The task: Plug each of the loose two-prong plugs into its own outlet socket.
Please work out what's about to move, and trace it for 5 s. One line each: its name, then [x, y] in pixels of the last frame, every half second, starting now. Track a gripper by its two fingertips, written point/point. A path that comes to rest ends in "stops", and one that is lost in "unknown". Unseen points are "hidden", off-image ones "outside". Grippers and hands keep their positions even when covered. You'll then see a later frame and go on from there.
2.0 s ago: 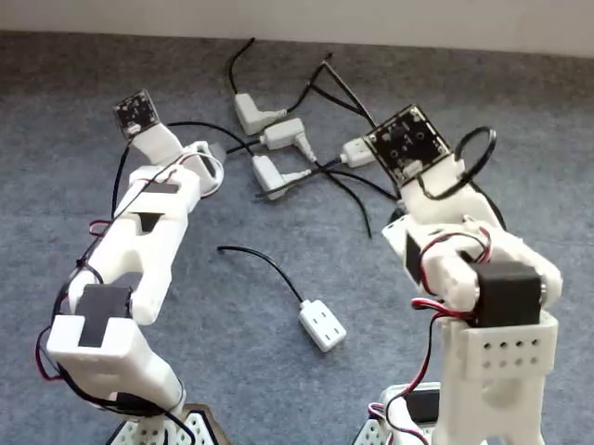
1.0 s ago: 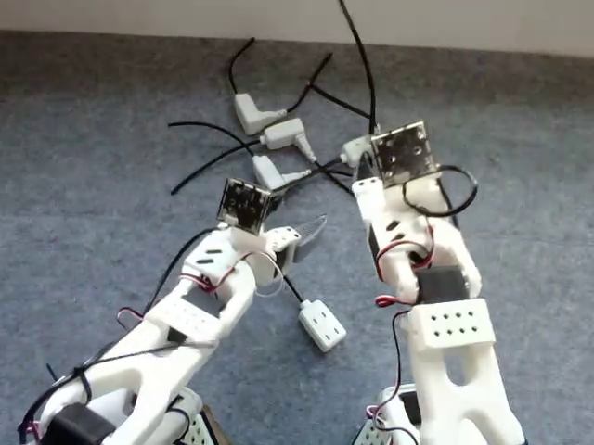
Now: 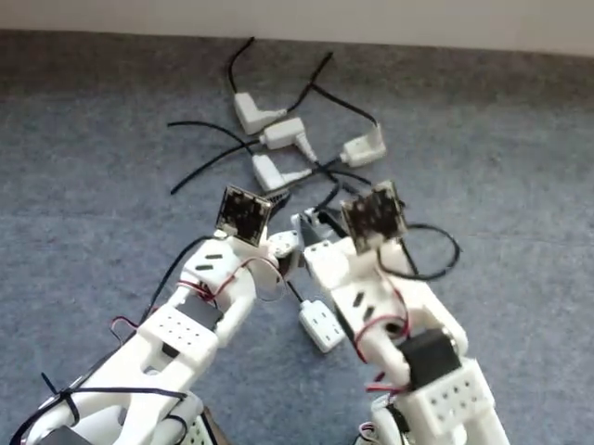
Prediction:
white two-prong plug with black cord: [311, 219] [320, 229] [323, 235] [327, 237] [349, 220] [394, 188] [420, 211] hidden hidden hidden hidden
left gripper: [290, 192]/[334, 216] [287, 190]/[335, 213] [284, 190]/[334, 212] [283, 190]/[333, 211] [273, 187]/[324, 205] [236, 177]/[289, 185] [215, 170]/[262, 173] [224, 176]/[269, 181] [260, 188]/[295, 209] [274, 201]/[288, 240] [300, 256]/[291, 293]
right gripper: [302, 216]/[319, 213] [319, 235]/[333, 229] [324, 245]/[338, 239] [329, 250]/[343, 244] [349, 233]/[364, 229] [391, 194]/[407, 193] [411, 224]/[428, 224] [405, 275]/[422, 275] [407, 301]/[424, 301] [424, 302]/[440, 302] [470, 310]/[487, 312]

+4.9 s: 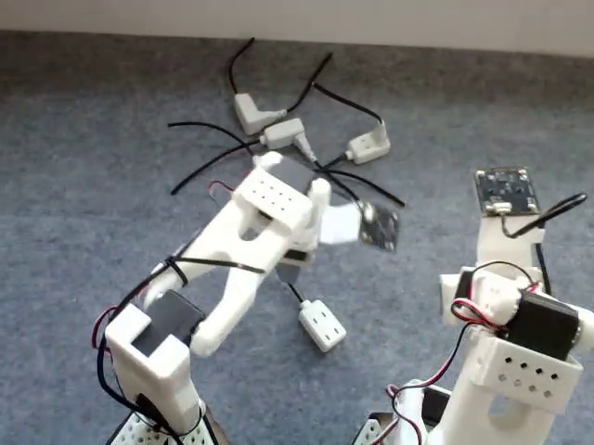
white outlet socket with black cord: [320, 324] [320, 324] [328, 315] [328, 315] [329, 261] [329, 262] [332, 259] [334, 250] [335, 240] [337, 233] [336, 227]
left gripper: [293, 245]/[288, 284] [327, 299]/[303, 332] [329, 302]/[315, 326] [329, 302]/[315, 326] [322, 243]/[313, 266] [323, 244]/[313, 268] [330, 244]/[321, 269] [334, 236]/[329, 264] [331, 229]/[336, 254] [327, 224]/[344, 244] [322, 220]/[349, 236]
right gripper: [466, 309]/[483, 311] [487, 317]/[504, 319] [487, 317]/[504, 319] [487, 317]/[504, 319] [487, 317]/[504, 319] [487, 317]/[504, 319] [490, 318]/[507, 320] stops

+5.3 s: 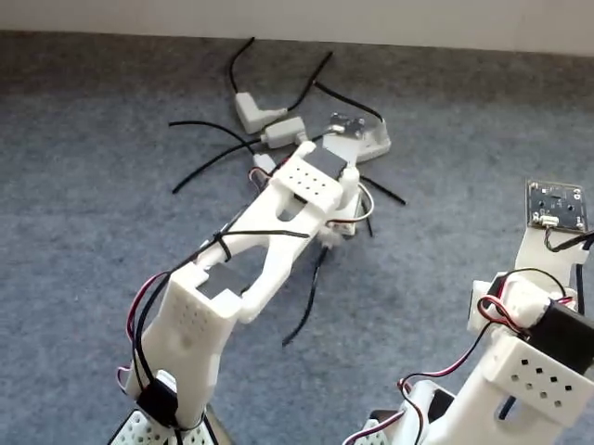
left gripper: [318, 220]/[349, 232] [311, 217]/[357, 235] [256, 194]/[301, 202] [202, 171]/[244, 168] [168, 156]/[209, 147] [167, 155]/[207, 145] stops
right gripper: [493, 318]/[510, 321] [493, 318]/[510, 321] [441, 285]/[458, 287] [390, 252]/[406, 252] [355, 226]/[371, 226] [346, 212]/[362, 213] [338, 198]/[354, 200] [333, 195]/[349, 197] [328, 198]/[343, 199] [328, 198]/[343, 200] [332, 195]/[347, 196]

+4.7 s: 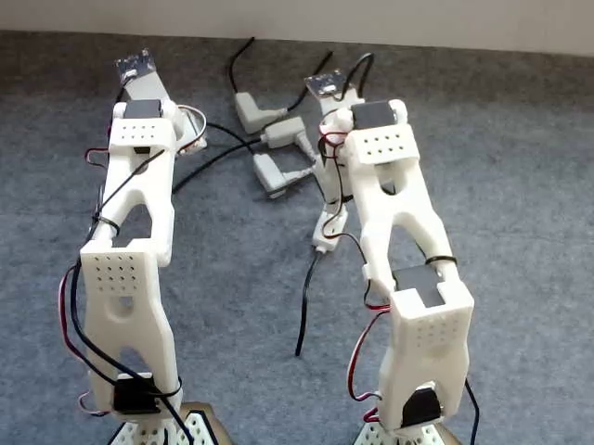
white outlet socket with black cord: [329, 229] [329, 229] [329, 229] [329, 229] [329, 229] [330, 229] [331, 228] [342, 216] [379, 159] [405, 164] [404, 165]
white two-prong plug with black cord: [333, 206] [340, 199] [336, 201] [335, 207] [336, 209] [336, 209] [336, 207] [346, 194] [384, 134] [408, 142] [408, 142]
right gripper: [328, 198]/[343, 200] [334, 192]/[350, 194] [330, 195]/[346, 197] [329, 201]/[345, 203] [329, 204]/[345, 206] [329, 206]/[345, 207] [328, 207]/[345, 207] [338, 196]/[355, 195] [376, 134]/[393, 134] [401, 140]/[418, 142] [418, 116]/[455, 119]

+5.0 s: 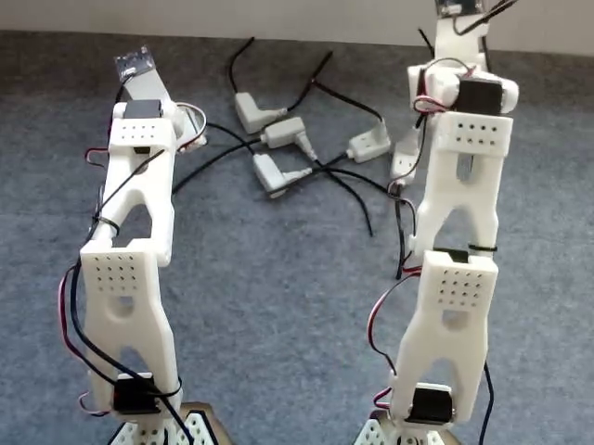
left gripper: [165, 152]/[205, 142] outside outside outside outside outside [110, 257]/[165, 249] [139, 272]/[186, 266] [155, 291]/[198, 288] [162, 310]/[175, 310] [162, 310]/[173, 310]
right gripper: [418, 116]/[455, 119] outside outside outside outside outside [454, 295]/[531, 299] [407, 294]/[465, 297] [389, 297]/[437, 299] [405, 305]/[427, 308] [408, 306]/[421, 308]

